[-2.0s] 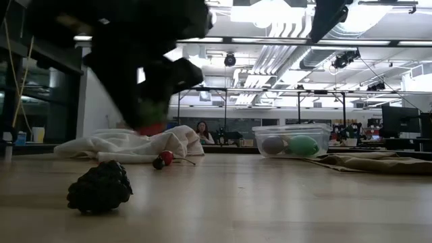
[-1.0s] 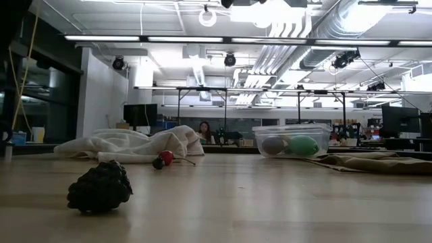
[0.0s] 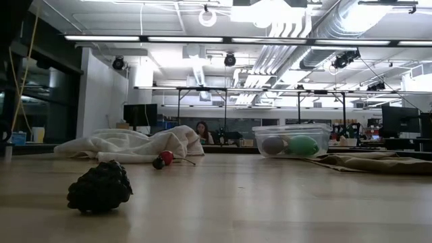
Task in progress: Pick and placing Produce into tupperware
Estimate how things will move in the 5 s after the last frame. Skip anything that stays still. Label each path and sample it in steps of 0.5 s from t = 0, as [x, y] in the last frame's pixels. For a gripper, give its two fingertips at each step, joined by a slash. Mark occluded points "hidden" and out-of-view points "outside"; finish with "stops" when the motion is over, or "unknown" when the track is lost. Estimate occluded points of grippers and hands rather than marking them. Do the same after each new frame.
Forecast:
robot's left gripper: outside outside outside outside outside outside outside outside [236, 5]/outside [226, 8]/outside outside
robot's right gripper: outside outside outside outside outside outside outside outside outside [271, 13]/[271, 13] [273, 54]/[273, 54]

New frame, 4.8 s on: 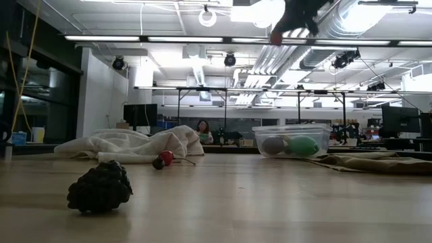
red strawberry: [276, 38] [284, 61] [292, 83] [302, 103] [314, 117] hidden hidden hidden hidden hidden hidden
robot's left gripper: outside outside [167, 4]/outside [159, 20]/[163, 12] [159, 21]/[163, 12] [159, 21]/[162, 12] [155, 23]/[158, 14] [153, 56]/[155, 46] [158, 74]/[154, 67] [167, 110]/[164, 107] [166, 135]/[163, 133]
robot's right gripper: [273, 33]/[273, 33] [275, 68]/[275, 68] [287, 80]/[287, 80] [297, 99]/[297, 99] [308, 115]/[308, 115] [310, 116]/[310, 117] [303, 112]/[306, 113] [268, 46]/[268, 53] [273, 31]/[273, 40] [274, 32]/[274, 41] [279, 34]/[278, 43]

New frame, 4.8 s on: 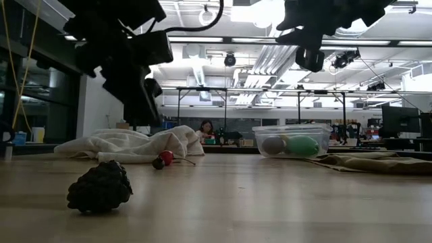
robot's left gripper: [166, 127]/[163, 124] [168, 146]/[166, 147] [174, 143]/[172, 144] [174, 148]/[172, 149] [175, 149]/[174, 149] [175, 156]/[173, 156] [178, 158]/[176, 158] [176, 160]/[174, 160] [177, 159]/[176, 159] [180, 165]/[179, 165] [181, 164]/[181, 164]

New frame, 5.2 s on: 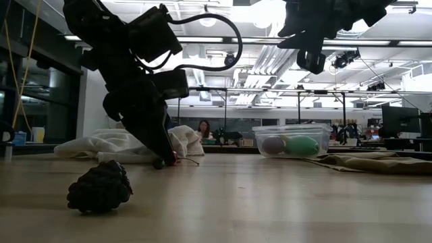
red cherry with stem: [171, 158] [192, 125] [213, 93] [219, 55] [205, 18] hidden hidden hidden hidden hidden hidden
robot's left gripper: [181, 164]/[181, 165] [192, 154]/[192, 154] [216, 115]/[217, 114] [234, 61]/[236, 59] [208, 13]/[209, 9] outside outside outside outside outside outside
robot's right gripper: [279, 38]/[279, 46] [279, 37]/[279, 46] [274, 29]/[273, 37] [284, 7]/[284, 14] [284, 2]/[284, 10] outside outside outside outside outside outside

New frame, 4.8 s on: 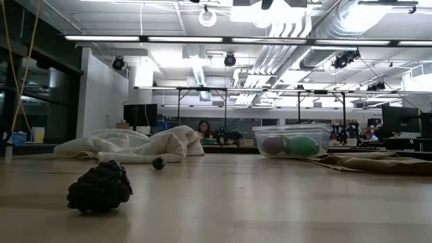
red cherry with stem: hidden hidden hidden hidden hidden [242, 29] [250, 49] [261, 74] [269, 88] hidden hidden
robot's left gripper: outside outside outside outside [216, 1]/outside [210, 5]/outside outside outside [159, 9]/outside [155, 12]/outside [155, 12]/outside
robot's right gripper: outside outside outside outside outside [242, 13]/[242, 13] [249, 45]/[249, 45] [256, 67]/[256, 67] [276, 88]/[276, 88] [300, 105]/[300, 105] [308, 113]/[308, 113]

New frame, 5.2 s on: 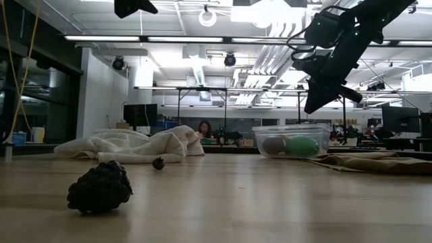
robot's left gripper: [155, 12]/outside [142, 6]/outside [130, 32]/[122, 12] [129, 54]/[111, 44] [163, 60]/[160, 48] [144, 73]/[142, 66] [131, 99]/[129, 95] [139, 109]/[138, 105] [154, 129]/[152, 128] [161, 134]/[159, 134] [162, 145]/[159, 146]
robot's right gripper: [306, 113]/[307, 113] [276, 80]/[279, 85] [263, 30]/[263, 39] [261, 22]/[263, 31] [265, 15]/[266, 25] [265, 37]/[268, 45] [265, 43]/[267, 50] [264, 49]/[267, 56] [265, 51]/[267, 58] [268, 50]/[270, 57] [269, 53]/[271, 59]

